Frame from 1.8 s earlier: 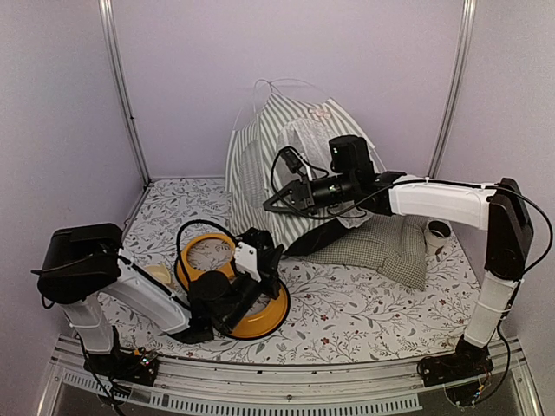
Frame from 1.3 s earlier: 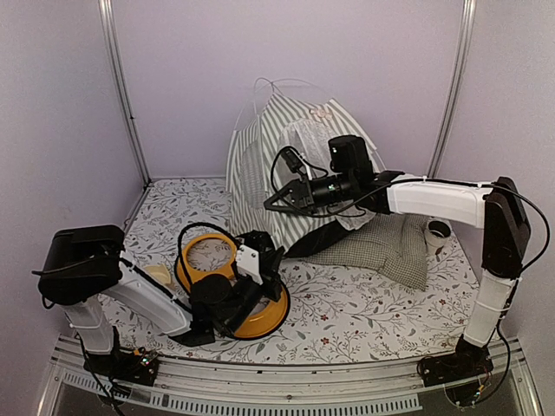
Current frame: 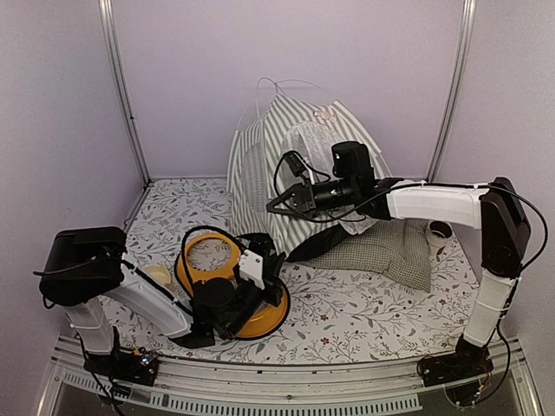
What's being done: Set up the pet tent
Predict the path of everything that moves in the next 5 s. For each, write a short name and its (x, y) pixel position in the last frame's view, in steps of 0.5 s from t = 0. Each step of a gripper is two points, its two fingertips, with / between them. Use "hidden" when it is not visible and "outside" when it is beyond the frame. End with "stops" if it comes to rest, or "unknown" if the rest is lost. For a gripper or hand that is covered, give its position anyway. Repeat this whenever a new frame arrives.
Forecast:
robot's left gripper: (285, 259)/(285, 259) (285, 260)/(285, 260) (285, 262)/(285, 262) (285, 266)/(286, 266) (286, 269)/(287, 269) (286, 270)/(286, 270) (288, 267)/(288, 267) (289, 262)/(289, 262) stops
robot's right gripper: (270, 205)/(270, 205) (272, 206)/(272, 206) (274, 208)/(274, 209) (275, 215)/(275, 215) (273, 219)/(273, 219) (273, 224)/(273, 224) (273, 218)/(273, 218) (274, 211)/(274, 211) (276, 210)/(276, 210) (274, 211)/(274, 211) (274, 206)/(274, 206)

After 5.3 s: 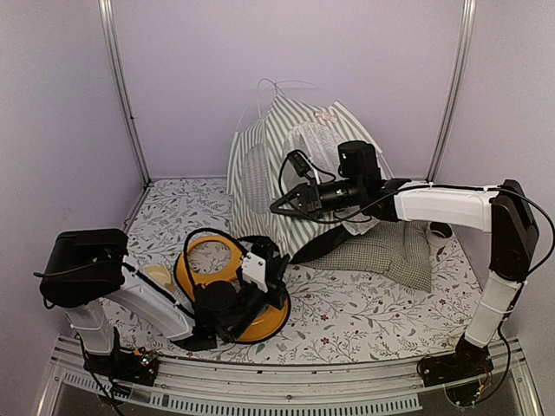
robot's right gripper: (274, 205)/(274, 205) (274, 206)/(274, 206) (274, 208)/(274, 208) (272, 209)/(272, 209) (270, 211)/(270, 211) (269, 215)/(269, 215) stops

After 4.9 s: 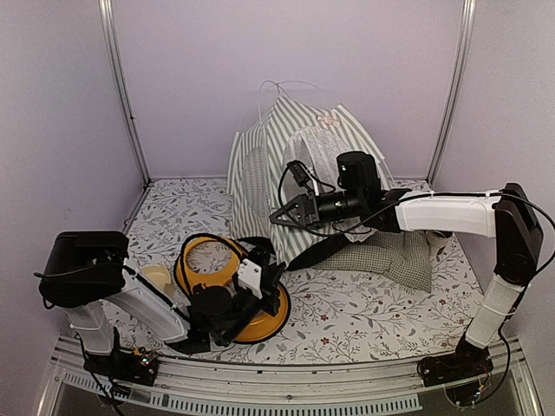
green and white striped pet tent: (304, 180) (304, 181) (305, 183) (306, 185) (307, 186) (309, 186) (312, 182) (312, 185) (305, 205) (306, 204) (295, 173)
robot's left gripper: (285, 268)/(285, 268) (284, 269)/(284, 269) (282, 273)/(282, 273) (281, 274)/(281, 274) (278, 276)/(278, 276) (277, 277)/(277, 277) (273, 277)/(284, 285) (222, 183)/(248, 185) (244, 152)/(269, 155) (264, 171)/(286, 177) (264, 145)/(264, 145)
robot's right gripper: (273, 216)/(273, 216) (272, 218)/(272, 218) (272, 226)/(272, 226) (267, 230)/(267, 230) (269, 234)/(269, 234) (267, 240)/(267, 240) (275, 224)/(275, 224) (270, 227)/(278, 225) (284, 202)/(304, 193) (348, 153)/(372, 148) (363, 147)/(390, 146)

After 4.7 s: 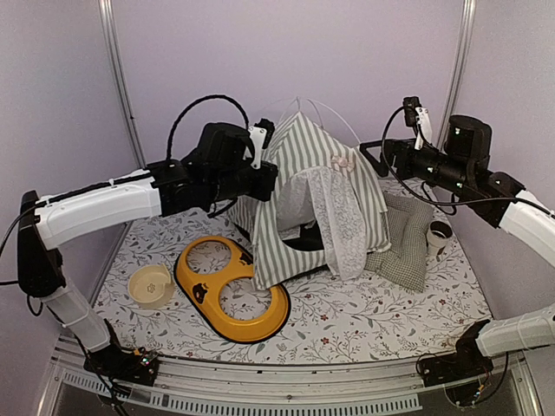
green and white striped pet tent: (306, 203) (279, 152) (238, 135) (231, 164) (230, 155) (251, 153) (259, 156) (262, 157) (264, 161) (264, 176) (254, 175)
robot's left gripper: (275, 172)/(275, 173) (226, 114)/(226, 114) (191, 102)/(191, 102) (182, 137)/(182, 137) (181, 126)/(181, 126) (180, 111)/(180, 111) (181, 111)/(181, 111) (182, 112)/(182, 112) (196, 107)/(197, 115) (165, 69)/(184, 76) (249, 177)/(261, 187)
robot's right gripper: (361, 148)/(387, 145) (365, 145)/(392, 145) (361, 156)/(385, 160) (346, 179)/(368, 184) (339, 183)/(361, 186) (344, 166)/(364, 157) (355, 141)/(369, 124) (351, 133)/(356, 123) (344, 144)/(344, 143) (333, 177)/(334, 177) (304, 172)/(305, 172)

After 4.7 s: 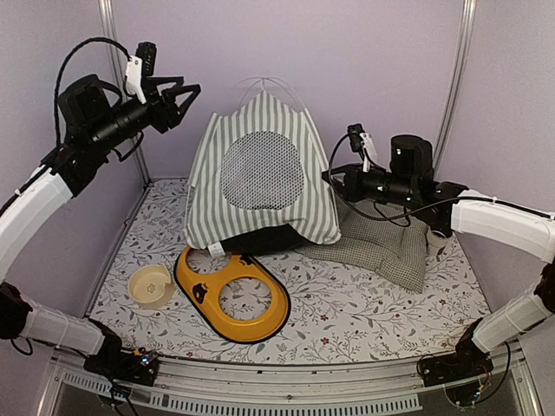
green and white striped pet tent: (262, 176) (248, 174) (234, 172) (226, 173) (225, 173) (224, 173) (223, 172) (221, 173) stops
robot's left gripper: (183, 81)/(199, 89) (266, 218)/(278, 228) (266, 206)/(280, 211) (247, 244)/(262, 249) (253, 247)/(268, 247) (263, 242)/(265, 241) (261, 240)/(261, 240) (257, 242)/(257, 242) (253, 238)/(253, 238) stops
robot's right gripper: (323, 175)/(324, 175) (289, 169)/(290, 169) (281, 176)/(282, 176) (274, 179)/(275, 179) (271, 177)/(272, 177) (270, 177)/(270, 178) (270, 180)/(281, 182) (281, 204)/(285, 205) (274, 217)/(275, 218) (267, 220)/(268, 221) (263, 222)/(263, 222)

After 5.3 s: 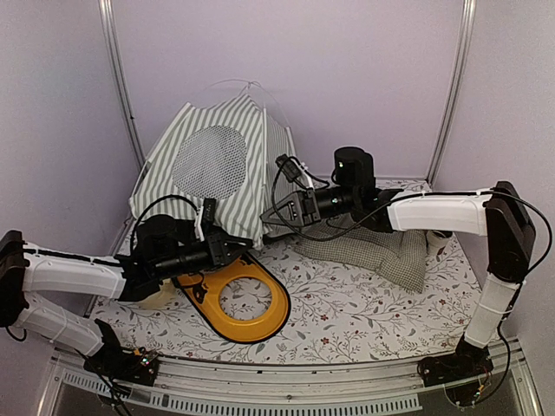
robot's left gripper: (250, 242)/(250, 242) (250, 243)/(250, 243) (249, 242)/(249, 242) (247, 245)/(247, 245) (246, 248)/(247, 248) (226, 261)/(232, 262) (227, 243)/(240, 248) (231, 233)/(245, 239) (241, 231)/(241, 231) (242, 242)/(242, 242) (242, 248)/(242, 248)
robot's right gripper: (262, 220)/(262, 221) (262, 215)/(261, 216) (255, 220)/(254, 221) (249, 221)/(248, 222) (247, 219)/(247, 219) (241, 200)/(241, 200) (241, 197)/(241, 197) (240, 197)/(240, 197) (240, 197)/(240, 197) (240, 203)/(240, 203) (238, 210)/(239, 210)

